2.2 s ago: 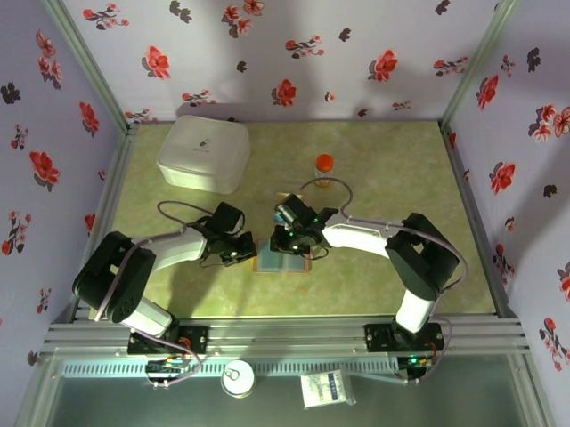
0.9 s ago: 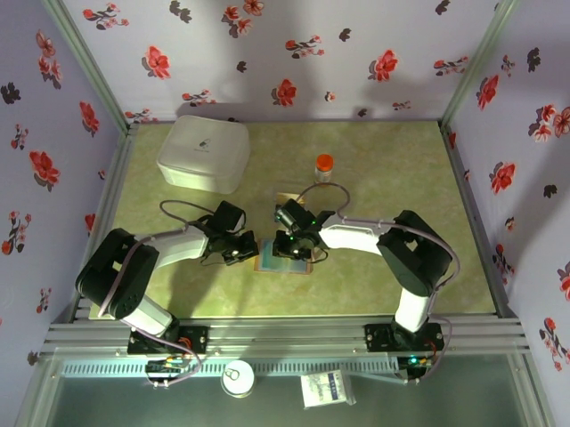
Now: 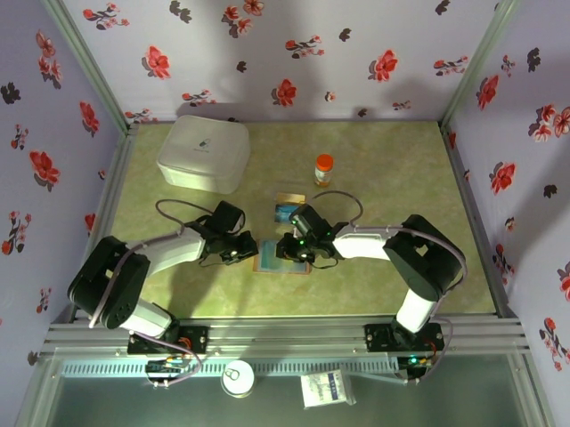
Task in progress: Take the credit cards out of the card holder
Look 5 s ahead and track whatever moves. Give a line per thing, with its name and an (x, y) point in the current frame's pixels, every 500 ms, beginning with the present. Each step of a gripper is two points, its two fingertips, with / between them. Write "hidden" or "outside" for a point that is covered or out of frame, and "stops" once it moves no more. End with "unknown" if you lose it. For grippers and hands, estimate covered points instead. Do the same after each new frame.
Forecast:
robot's left gripper: (254, 251)/(256, 250) (259, 251)/(267, 247) (265, 252)/(273, 248) (272, 250)/(275, 249) (273, 246)/(277, 244) (288, 244)/(296, 241) (296, 251)/(307, 247) (295, 244)/(306, 240) (269, 245)/(280, 241) (259, 248)/(264, 246) (261, 252)/(263, 251)
robot's right gripper: (278, 245)/(282, 246) (279, 245)/(282, 247) (280, 245)/(283, 247) (279, 245)/(282, 246) (284, 238)/(289, 240) (310, 226)/(316, 228) (315, 227)/(322, 229) (313, 228)/(320, 230) (301, 232)/(308, 234) (282, 237)/(287, 239) (276, 241)/(281, 243)

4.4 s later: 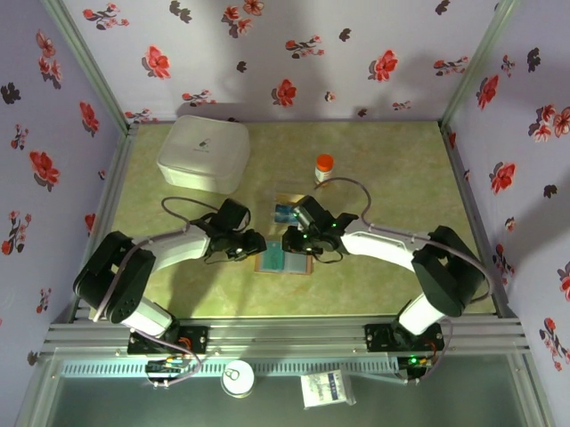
robot's left gripper: (257, 249)/(264, 246) (260, 252)/(263, 251) (261, 252)/(264, 251) (262, 253)/(264, 252) (262, 253)/(264, 252) (266, 248)/(266, 248) (271, 250)/(271, 250) stops
robot's right gripper: (285, 236)/(291, 237) (277, 242)/(283, 243) (275, 243)/(280, 245) (279, 244)/(285, 246) (281, 245)/(287, 246) (283, 241)/(289, 242) (286, 245)/(292, 247) (286, 243)/(292, 245) stops

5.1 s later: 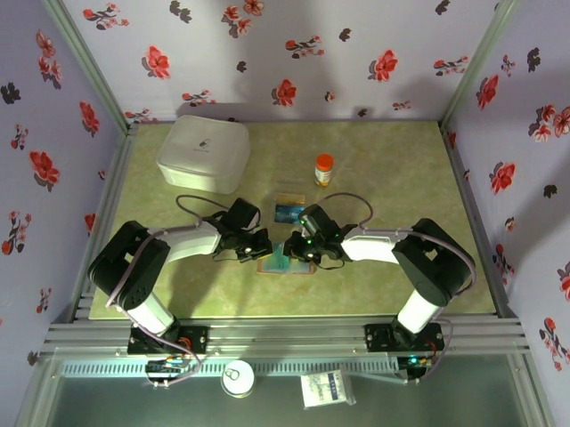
teal credit card: (280, 257) (283, 257) (287, 257) (292, 254) (297, 246) (303, 238) (301, 216) (299, 190) (296, 181) (294, 184) (292, 187)
robot's left gripper: (271, 250)/(271, 250) (271, 250)/(271, 250) (271, 250)/(271, 250) (271, 250)/(271, 250) (271, 248)/(271, 248) (264, 247)/(265, 247) (258, 249)/(260, 249) (251, 249)/(256, 248) stops
robot's right gripper: (285, 244)/(287, 245) (287, 243)/(288, 244) (292, 243)/(293, 244) (298, 243)/(299, 243) (300, 235)/(300, 235) (303, 228)/(303, 228) (304, 200)/(304, 200) (300, 172)/(300, 172) (296, 172)/(296, 172) (295, 171)/(297, 167) (299, 170)/(302, 168)

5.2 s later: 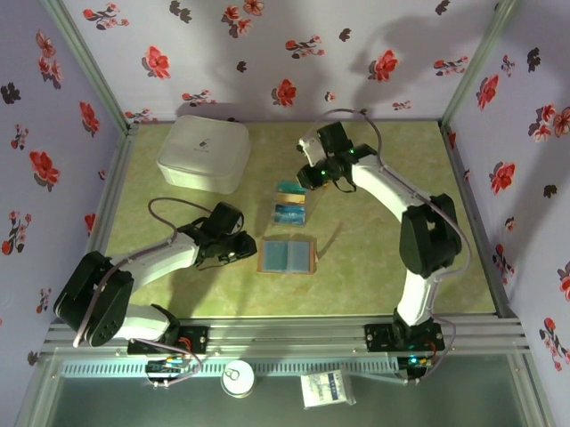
robot's left gripper: (249, 248)/(253, 247) (247, 249)/(257, 246) (243, 251)/(268, 244) (253, 250)/(275, 242) (260, 252)/(277, 246) (263, 253)/(276, 249) (263, 255)/(274, 250) (262, 255)/(273, 251) (261, 255)/(272, 250) (261, 255)/(269, 252) (262, 255)/(264, 254)
robot's right gripper: (303, 172)/(307, 170) (280, 205)/(284, 204) (287, 220)/(290, 220) (293, 225)/(296, 225) (290, 231)/(293, 231) (287, 237)/(290, 238) (280, 241)/(282, 242) (279, 244)/(283, 245) (285, 246)/(289, 247) (287, 246)/(290, 247) (283, 243)/(286, 244)

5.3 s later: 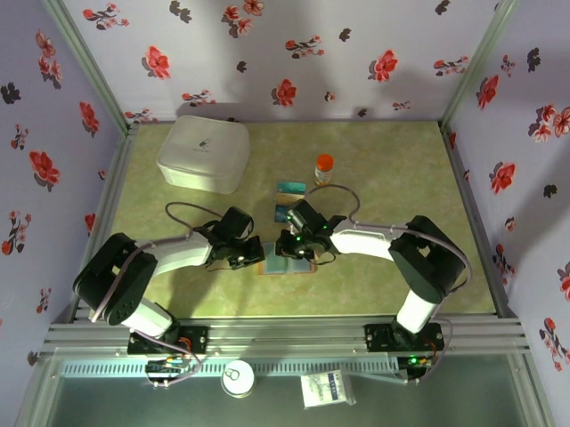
robot's left gripper: (262, 255)/(262, 255) (261, 256)/(261, 255) (261, 256)/(261, 256) (260, 256)/(260, 255) (259, 255)/(260, 255) (259, 255)/(259, 255) (255, 252)/(257, 251) (264, 246)/(270, 243) (269, 250)/(275, 247) (273, 248)/(277, 245) (277, 244)/(281, 242)
robot's right gripper: (277, 243)/(280, 244) (282, 245)/(285, 246) (287, 246)/(290, 247) (281, 241)/(285, 243) (277, 247)/(281, 248) (283, 247)/(286, 248) (284, 247)/(287, 248) (284, 246)/(287, 247) (285, 246)/(288, 247) (284, 245)/(287, 246) (296, 230)/(299, 231)

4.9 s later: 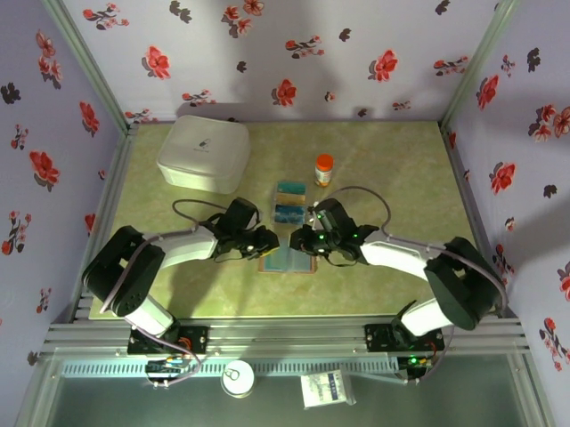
robot's left gripper: (275, 246)/(279, 243) (288, 246)/(292, 244) (299, 244)/(309, 239) (301, 245)/(314, 239) (303, 245)/(316, 239) (292, 245)/(306, 239) (273, 243)/(285, 236) (262, 248)/(267, 245) (264, 249)/(264, 249) stops
robot's right gripper: (291, 233)/(294, 235) (313, 225)/(316, 226) (319, 227)/(324, 230) (321, 228)/(326, 231) (320, 228)/(326, 231) (315, 231)/(321, 234) (299, 230)/(304, 233) (281, 236)/(286, 238) (277, 244)/(282, 246) stops

